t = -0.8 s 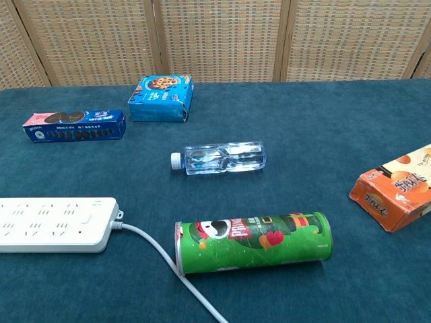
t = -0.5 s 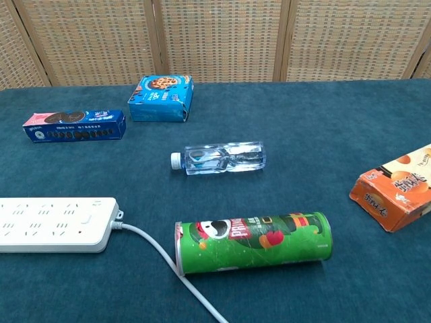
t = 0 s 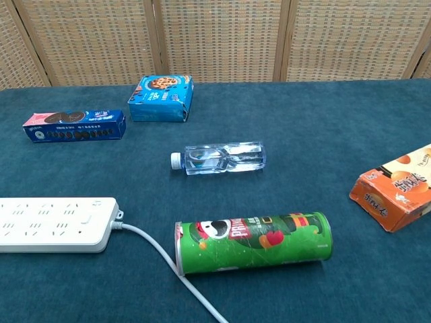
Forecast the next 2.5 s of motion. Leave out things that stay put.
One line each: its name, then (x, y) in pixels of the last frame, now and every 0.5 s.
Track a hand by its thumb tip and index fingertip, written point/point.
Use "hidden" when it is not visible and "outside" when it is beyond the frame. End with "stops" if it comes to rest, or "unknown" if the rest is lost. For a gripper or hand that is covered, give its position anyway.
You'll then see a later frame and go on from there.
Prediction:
five-fingered robot hand: outside (0, 206)/(44, 203) (35, 213)/(76, 213) (48, 219)/(85, 222) (48, 219)/(86, 222) (0, 131)/(8, 118)

